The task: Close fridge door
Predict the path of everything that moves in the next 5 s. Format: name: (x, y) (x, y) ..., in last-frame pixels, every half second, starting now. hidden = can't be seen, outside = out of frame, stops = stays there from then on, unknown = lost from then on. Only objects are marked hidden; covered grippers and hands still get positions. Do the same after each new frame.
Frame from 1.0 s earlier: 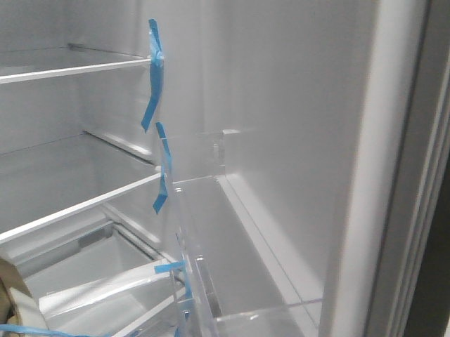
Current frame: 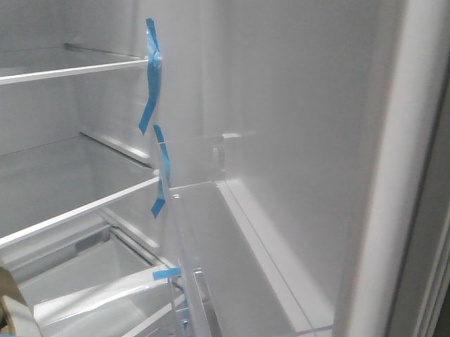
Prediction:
dark gray fridge door: (316, 172) (316, 172) (316, 172) (316, 172) (316, 172) (316, 172) (316, 172) (315, 172) (310, 172) (291, 172) (224, 170)

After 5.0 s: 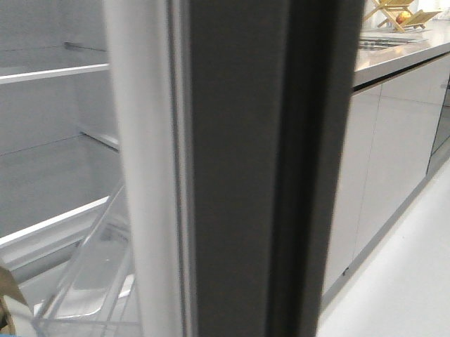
dark gray fridge door: (221, 170) (141, 167) (128, 168) (127, 168) stops

